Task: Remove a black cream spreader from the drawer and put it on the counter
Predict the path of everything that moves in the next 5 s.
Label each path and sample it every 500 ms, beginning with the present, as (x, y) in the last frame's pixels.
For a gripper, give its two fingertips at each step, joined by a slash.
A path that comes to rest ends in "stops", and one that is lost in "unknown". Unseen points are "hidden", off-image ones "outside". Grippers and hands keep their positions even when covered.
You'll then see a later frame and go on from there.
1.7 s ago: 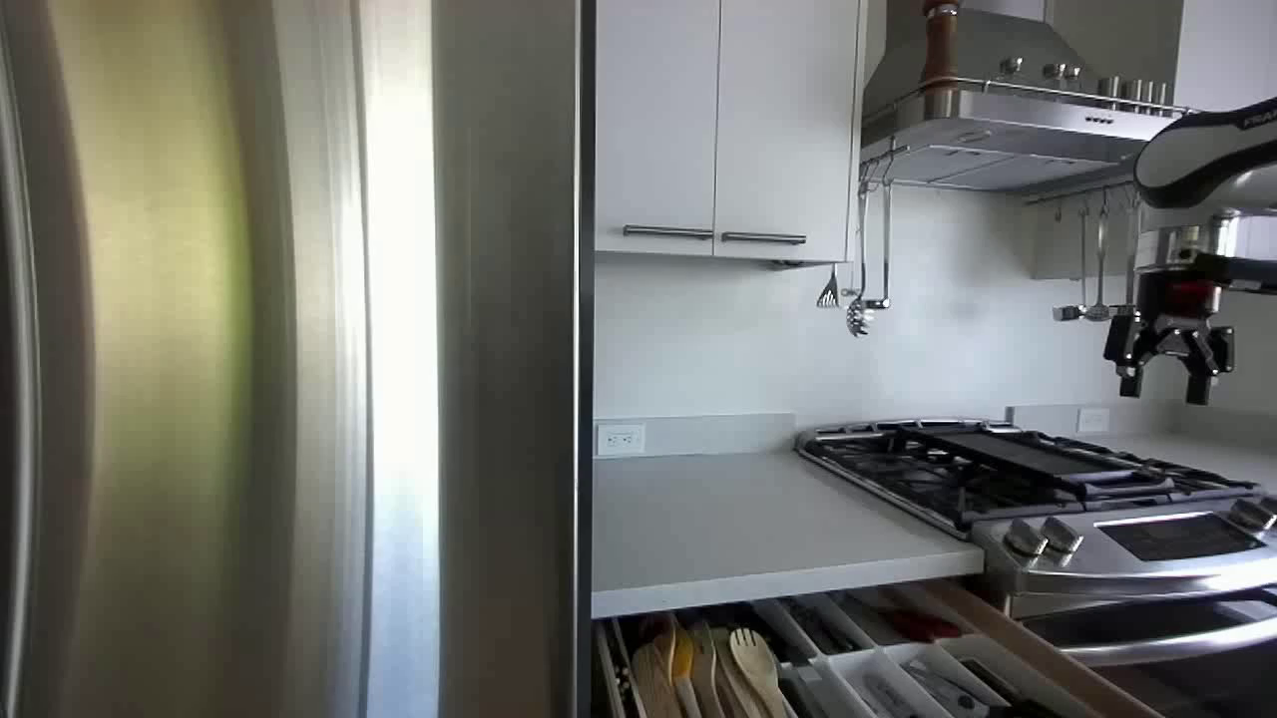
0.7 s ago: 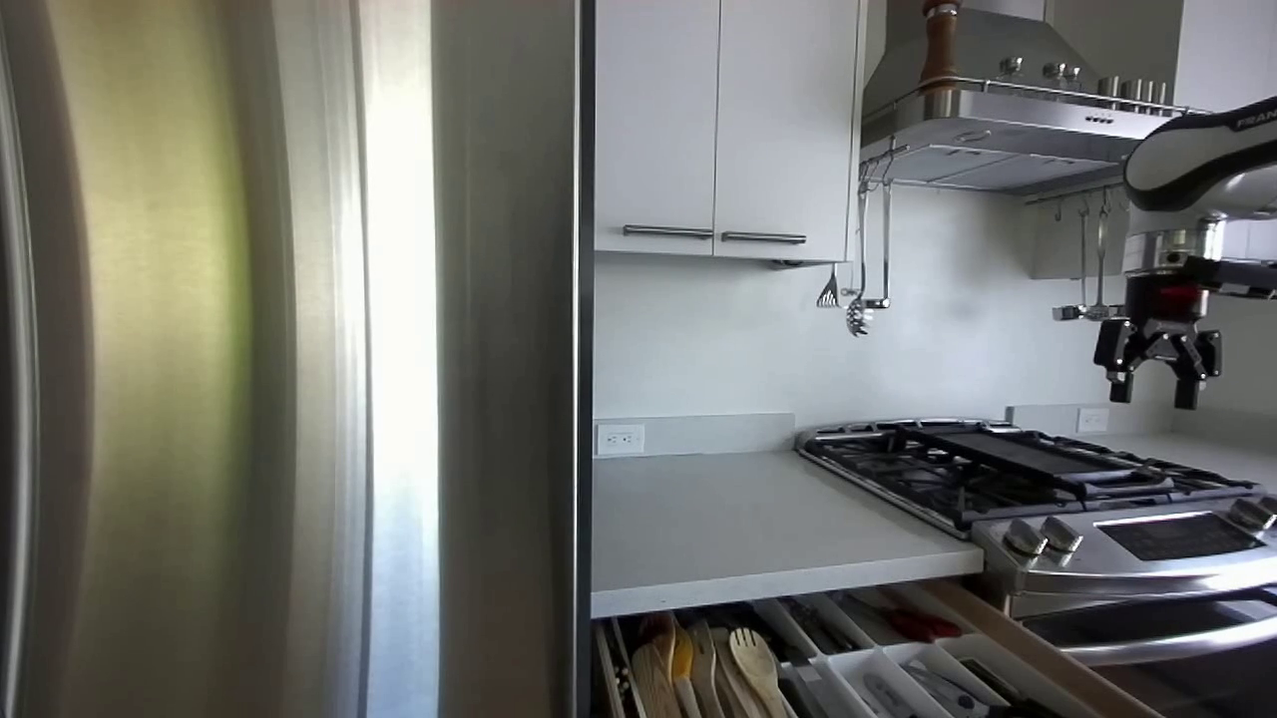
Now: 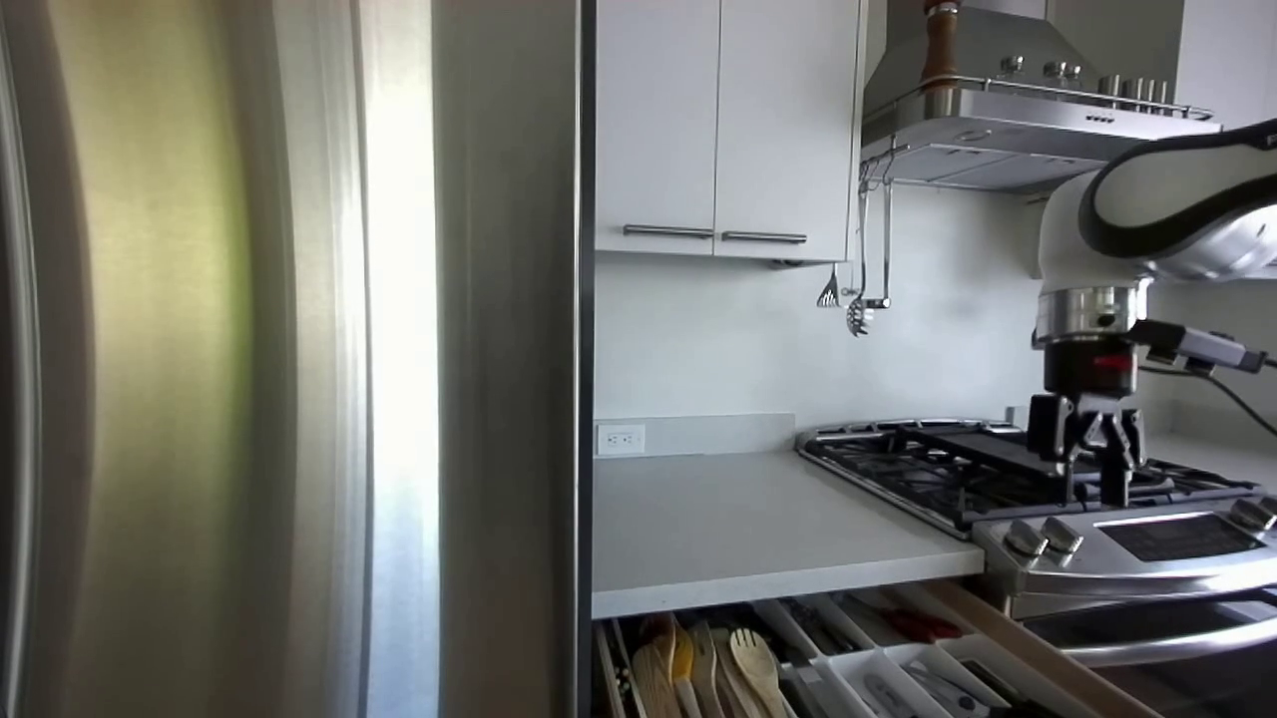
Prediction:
gripper: (1114, 505)/(1064, 503) (1095, 518)/(1047, 515) (1037, 543)/(992, 544) (960, 627)/(907, 634) (909, 663)/(854, 668) (901, 672)/(845, 677) (902, 690)/(842, 693) (891, 716)/outside outside outside outside

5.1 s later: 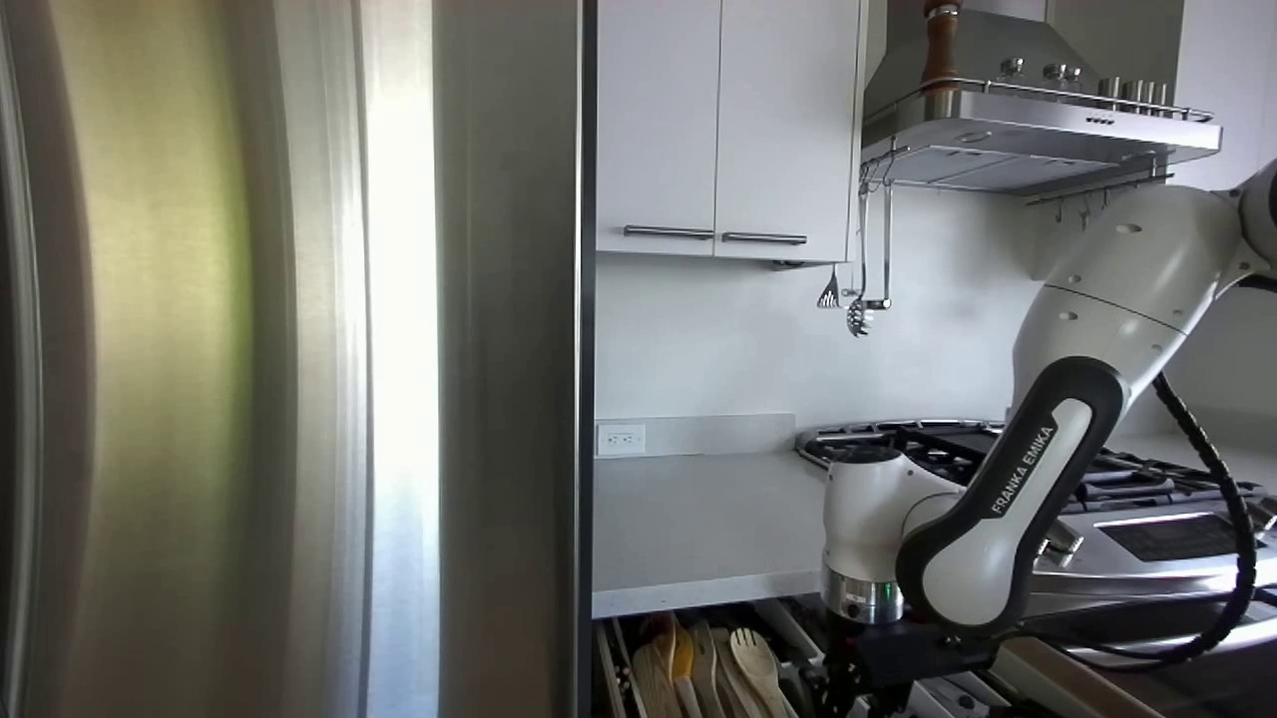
black-handled cream spreader: hidden hidden hidden hidden hidden (854, 708) (874, 689) (891, 670) (895, 642) (863, 584) (825, 529)
gripper: outside outside outside outside outside (860, 712)/(831, 713) (881, 685)/(850, 684) (898, 685)/(866, 684) (883, 648)/(854, 646) (856, 588)/(830, 586) (821, 523)/(798, 524)

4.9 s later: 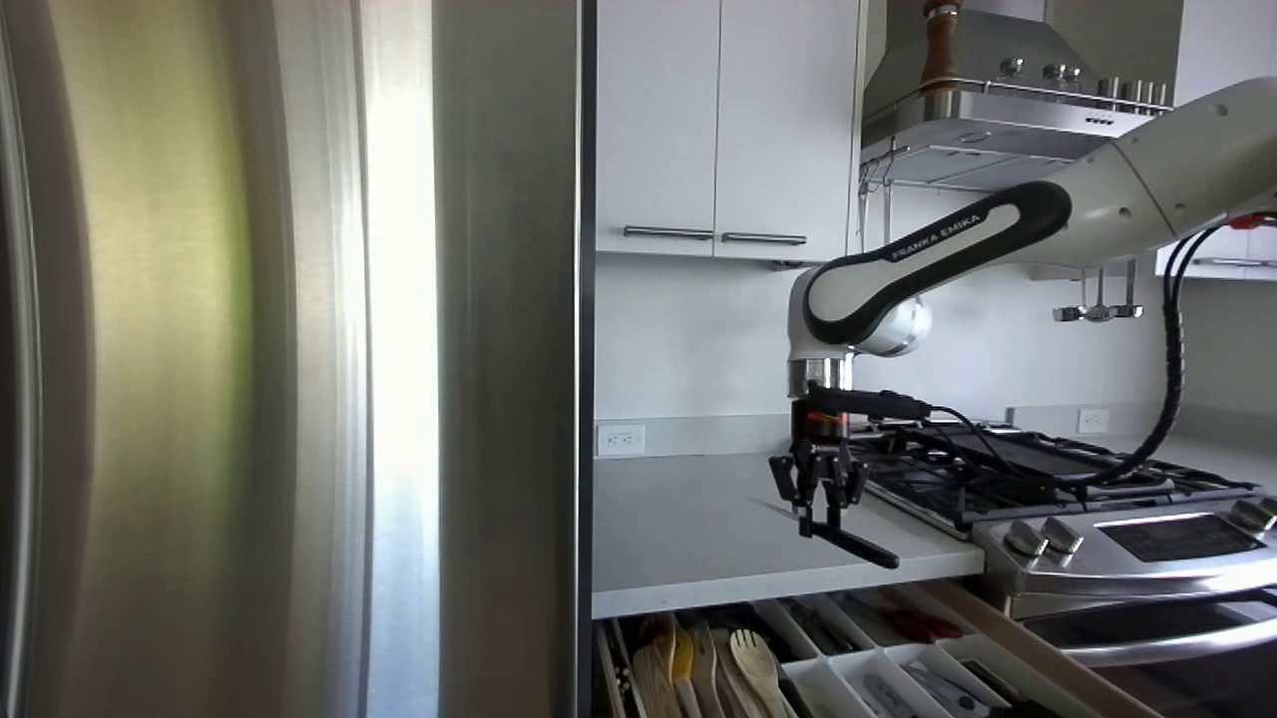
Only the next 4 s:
black-handled cream spreader: (834, 534) (800, 513) (780, 502) (781, 516) (782, 531) stops
gripper: (833, 536)/(808, 536) (793, 509)/(771, 510) (785, 493)/(763, 494) (787, 517)/(766, 518) (791, 530)/(770, 531) (790, 530)/(768, 531) (787, 524)/(754, 524) (782, 502)/(732, 506) (815, 508)/(761, 514)

